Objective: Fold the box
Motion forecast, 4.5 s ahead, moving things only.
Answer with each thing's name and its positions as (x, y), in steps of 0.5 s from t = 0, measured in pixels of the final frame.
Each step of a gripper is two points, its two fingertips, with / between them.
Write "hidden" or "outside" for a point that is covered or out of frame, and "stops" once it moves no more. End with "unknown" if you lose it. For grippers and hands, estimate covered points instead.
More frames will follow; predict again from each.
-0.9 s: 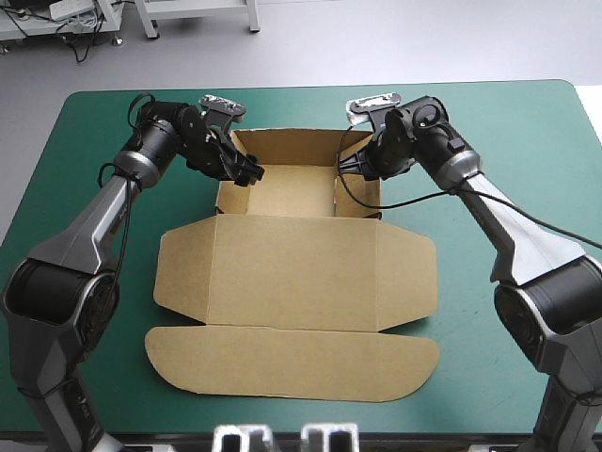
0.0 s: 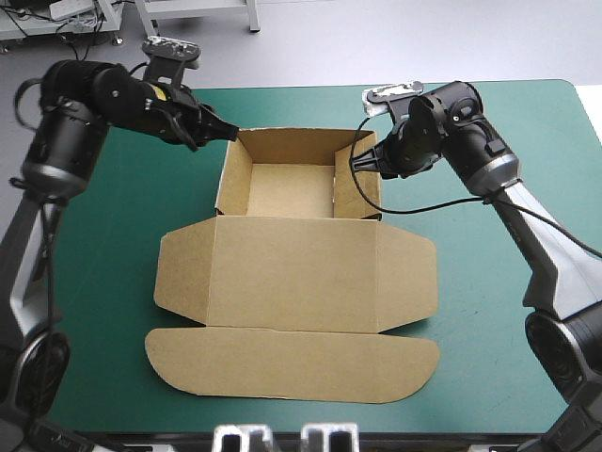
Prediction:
brown cardboard box with flaps: (295, 271) (296, 271) (332, 278) (437, 252) (482, 266) (488, 273) stops
left gripper: (213, 115)/(234, 136) (162, 216)/(176, 255) (140, 274)/(149, 324) (132, 284)/(145, 332) (130, 284)/(145, 331) (130, 284)/(145, 331) (128, 285)/(144, 332) (118, 294)/(136, 348) (147, 344)/(159, 403) (155, 353)/(164, 418)
right gripper: (362, 167)/(394, 170) (361, 186)/(379, 188) (385, 189)/(396, 189) (509, 167)/(522, 168) (570, 197)/(582, 198) (560, 218)/(588, 216) (565, 172)/(600, 179) (535, 174)/(587, 181) (499, 311)/(552, 295) (480, 369)/(522, 346)

